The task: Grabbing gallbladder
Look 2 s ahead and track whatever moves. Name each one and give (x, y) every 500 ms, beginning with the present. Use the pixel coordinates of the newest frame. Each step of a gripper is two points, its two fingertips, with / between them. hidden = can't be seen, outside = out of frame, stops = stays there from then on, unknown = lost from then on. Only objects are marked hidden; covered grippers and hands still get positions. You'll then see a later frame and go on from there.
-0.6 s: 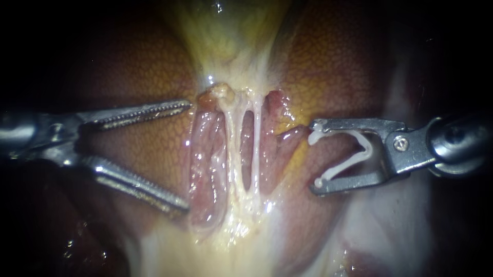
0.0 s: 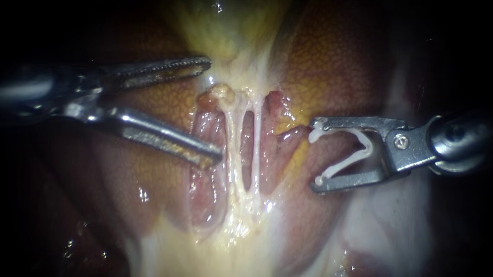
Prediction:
left gripper: (211, 63)/(221, 159) (214, 72)/(225, 131) (221, 80)/(226, 105) (208, 71)/(213, 85) (194, 52)/(198, 63)

